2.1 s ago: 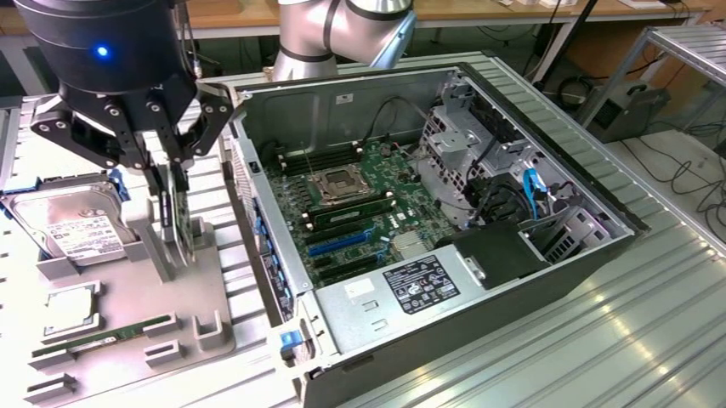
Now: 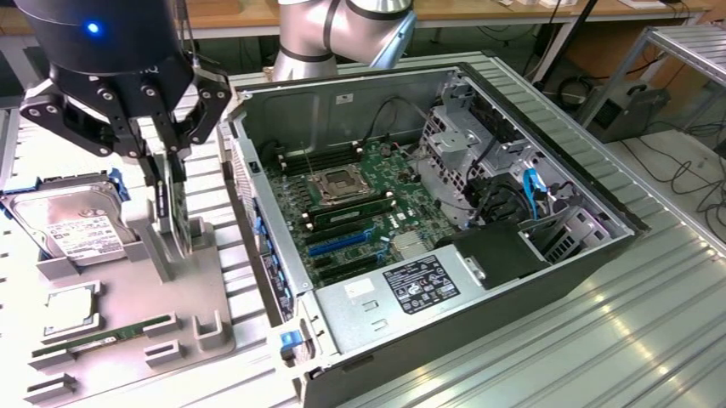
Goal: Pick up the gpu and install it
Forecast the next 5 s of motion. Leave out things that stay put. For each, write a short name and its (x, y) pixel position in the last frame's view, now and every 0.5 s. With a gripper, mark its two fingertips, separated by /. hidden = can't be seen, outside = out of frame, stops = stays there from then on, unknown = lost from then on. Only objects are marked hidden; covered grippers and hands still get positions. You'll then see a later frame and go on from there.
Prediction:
graphics card: (171, 203) (170, 200) (169, 197) (168, 194) (168, 192) (167, 189) (166, 187) (166, 184) (165, 182) stops
gripper: (178, 175)/(158, 178) (178, 173)/(157, 176) (177, 170)/(156, 173) (176, 167)/(155, 170) (175, 165)/(154, 168) (174, 163)/(154, 166) (174, 161)/(153, 164) (173, 158)/(152, 161) (172, 156)/(151, 159) stops

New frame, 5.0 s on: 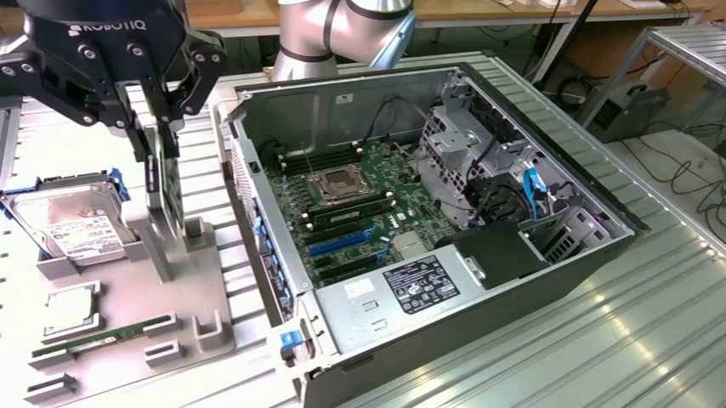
graphics card: (162, 177) (162, 174) (161, 171) (160, 169) (159, 167) (159, 165) (158, 162) (157, 160) (156, 158) stops
gripper: (171, 151)/(149, 154) (170, 148)/(148, 151) (169, 146)/(147, 149) (168, 143)/(146, 146) (167, 140)/(145, 143) (167, 138)/(144, 141) (166, 135)/(143, 138) (165, 133)/(142, 135) (164, 129)/(141, 132) stops

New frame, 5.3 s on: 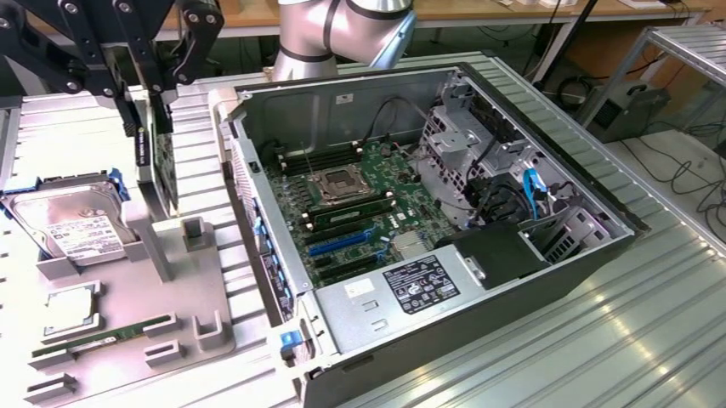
graphics card: (155, 153) (158, 158) (161, 163) (166, 169) (171, 175) (175, 178) (179, 178) (184, 177) (189, 176) (194, 175) (198, 173)
gripper: (164, 126)/(140, 129) (167, 129)/(144, 131) (170, 137)/(148, 140) (173, 146)/(151, 148) (178, 153)/(157, 156) (182, 156)/(161, 159) (187, 156)/(166, 159) (192, 156)/(171, 158) (196, 155)/(176, 158) (202, 154)/(181, 157) (207, 153)/(187, 156)

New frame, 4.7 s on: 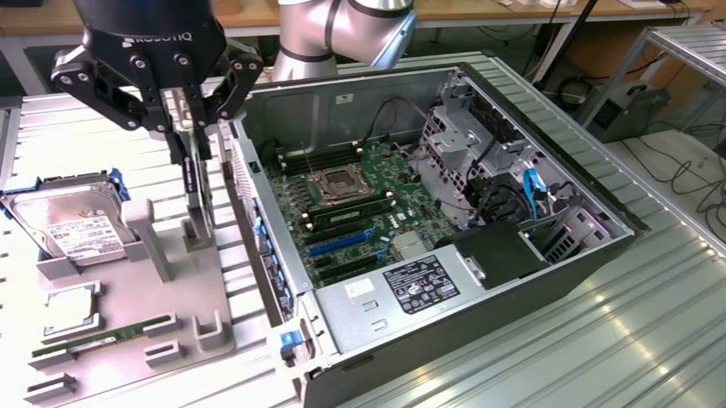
graphics card: (196, 175) (200, 173) (204, 172) (208, 171) (211, 171) (213, 171) (216, 170) (219, 169) (223, 168) (226, 168) (229, 167)
gripper: (203, 153)/(183, 156) (208, 153)/(188, 155) (212, 152)/(192, 155) (215, 151)/(195, 154) (218, 151)/(198, 154) (221, 151)/(201, 153) (223, 150)/(204, 153) (226, 150)/(207, 153) (230, 149)/(211, 152) (233, 149)/(214, 152) (236, 149)/(217, 151)

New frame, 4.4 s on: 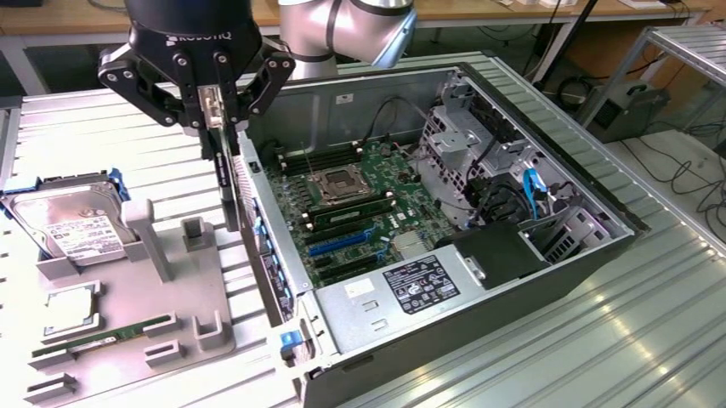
graphics card: (226, 168) (229, 167) (231, 167) (234, 166) (237, 166) (240, 165) (242, 165) (246, 165) (248, 164) stops
gripper: (232, 149)/(213, 152) (235, 149)/(216, 151) (239, 149)/(220, 151) (242, 148)/(223, 151) (244, 148)/(226, 151) (248, 148)/(229, 151) (250, 148)/(232, 151) (253, 148)/(235, 151) (256, 148)/(238, 151) stops

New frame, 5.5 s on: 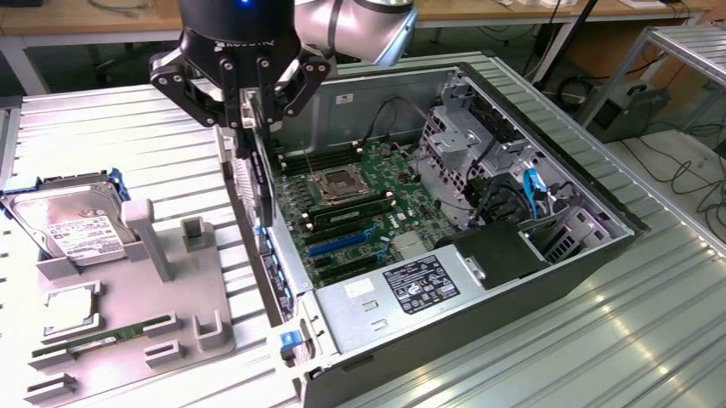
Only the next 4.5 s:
graphics card: (256, 163) (262, 162) (266, 161) (271, 161) (276, 160) (287, 159) (306, 158) (325, 156) (334, 155) (338, 153)
gripper: (264, 149)/(247, 151) (269, 148)/(252, 151) (274, 148)/(256, 150) (278, 147)/(260, 150) (283, 147)/(265, 149) (286, 146)/(269, 149) (307, 144)/(291, 147) (326, 143)/(310, 146) (336, 142)/(321, 144) (340, 140)/(325, 143)

